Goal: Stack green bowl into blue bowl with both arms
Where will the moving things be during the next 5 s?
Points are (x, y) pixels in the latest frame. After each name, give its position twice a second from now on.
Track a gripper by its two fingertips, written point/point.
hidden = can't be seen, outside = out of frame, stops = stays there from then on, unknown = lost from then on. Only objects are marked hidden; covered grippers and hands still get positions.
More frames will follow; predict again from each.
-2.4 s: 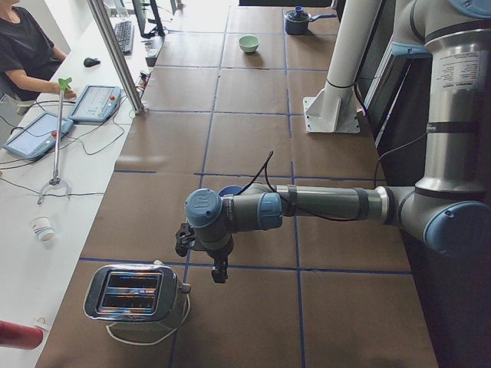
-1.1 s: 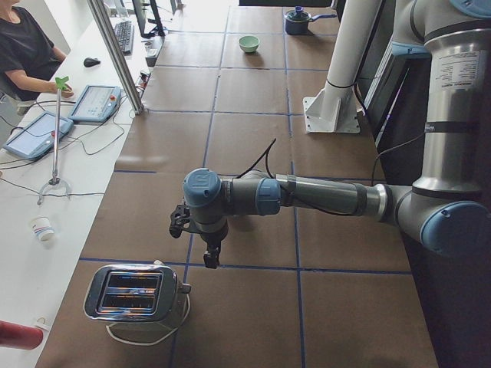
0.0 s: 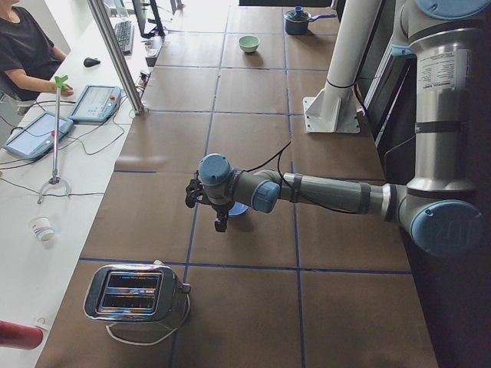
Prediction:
blue bowl: (233, 201) (233, 201) (233, 201) (233, 201) (232, 170) (231, 137) (241, 114) (248, 107) (252, 109) stops
robot's left gripper: (225, 227)/(229, 203) (232, 221)/(232, 199) (236, 224)/(236, 204) (237, 221)/(237, 213) (238, 198)/(238, 197) (235, 150)/(235, 149) (250, 118)/(249, 117) (257, 115)/(256, 115) (258, 117)/(257, 113) (252, 109)/(247, 95) (253, 103)/(248, 89)

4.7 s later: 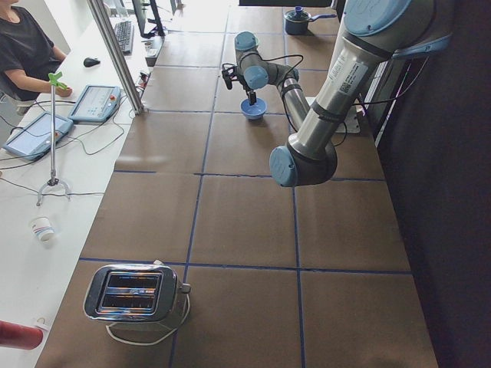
green bowl: (249, 44) (249, 44) (249, 44) (249, 44) (248, 44) (246, 42) (243, 41) (239, 45) (235, 59) (230, 72) (237, 86)
robot's left gripper: (252, 105)/(247, 90) (254, 105)/(249, 90) (256, 112)/(254, 96) (258, 116)/(256, 100) (258, 117)/(256, 101) (258, 118)/(257, 102) (258, 120)/(256, 104) (256, 133)/(255, 118) (249, 146)/(250, 131) (237, 166)/(241, 151) (225, 182)/(231, 166)
robot's right gripper: outside (249, 8)/(250, 3) (248, 21)/(249, 17) (250, 33)/(251, 28) (251, 37)/(253, 32) (249, 38)/(250, 36) (248, 37)/(248, 37) (239, 37)/(240, 37) (231, 47)/(231, 47) (229, 65)/(229, 65) (240, 85)/(240, 84)

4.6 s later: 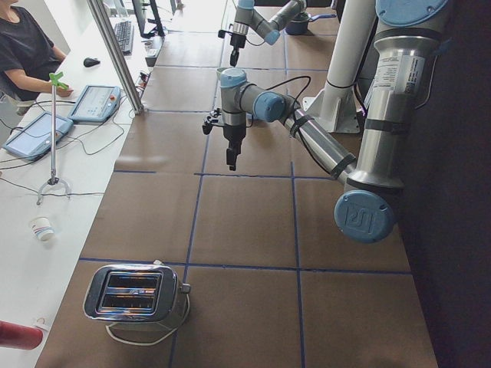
green bowl: (229, 75) (240, 88) (248, 99) (252, 103) stops
robot's left gripper: (234, 170)/(239, 155) (223, 184)/(229, 168) (218, 189)/(226, 172) (218, 191)/(226, 173) (218, 191)/(226, 173) (211, 209)/(220, 189) (201, 242)/(212, 218) (204, 264)/(212, 237) (205, 266)/(210, 239) (207, 268)/(212, 240) (209, 270)/(215, 242)
robot's right gripper: (231, 71)/(231, 71) (242, 87)/(242, 87) (250, 93)/(250, 93) (252, 93)/(252, 92) (253, 85)/(255, 81) (242, 71)/(244, 64) (240, 49)/(238, 41) (237, 23)/(234, 17) (237, 6)/(234, 0) (244, 1)/outside (251, 0)/outside

